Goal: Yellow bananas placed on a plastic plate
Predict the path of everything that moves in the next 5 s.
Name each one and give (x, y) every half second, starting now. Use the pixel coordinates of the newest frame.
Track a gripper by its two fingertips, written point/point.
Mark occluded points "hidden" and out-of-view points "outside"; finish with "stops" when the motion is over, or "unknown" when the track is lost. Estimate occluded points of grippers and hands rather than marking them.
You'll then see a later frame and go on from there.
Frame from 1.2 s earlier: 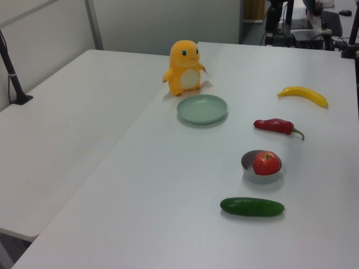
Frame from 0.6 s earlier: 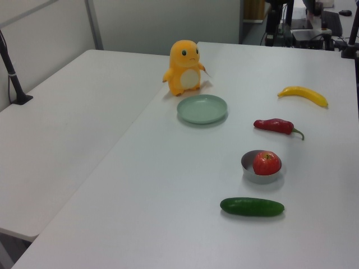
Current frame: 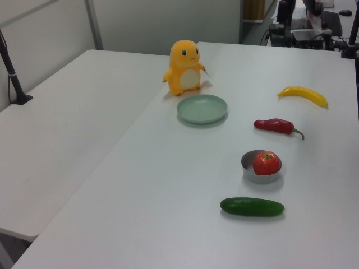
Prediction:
yellow banana: (305, 94) (305, 94) (305, 94) (305, 94) (305, 94) (305, 94) (304, 94) (300, 87) (282, 72) (250, 66) (222, 77)
gripper: (287, 26)/(281, 35) (312, 36)/(305, 44) (310, 64)/(301, 72) (304, 77)/(296, 86) (302, 85)/(294, 95) (302, 89)/(296, 98) (300, 93)/(298, 97) (299, 91)/(296, 94) (279, 69)/(276, 72) (249, 63)/(246, 65) (217, 79)/(212, 80)

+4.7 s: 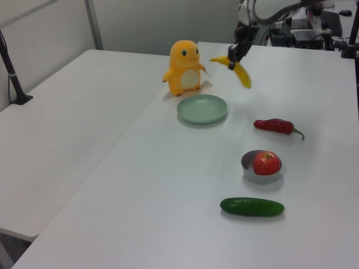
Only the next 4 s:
yellow banana: (235, 68) (213, 83) (208, 93) (203, 101) stops
gripper: (235, 68)/(231, 70) (212, 84)/(207, 86) (208, 93)/(203, 95) (210, 92)/(199, 96) (210, 75)/(196, 80) (239, 54)/(225, 59) (277, 32)/(264, 37) (280, 38)/(271, 47) (264, 52)/(257, 62)

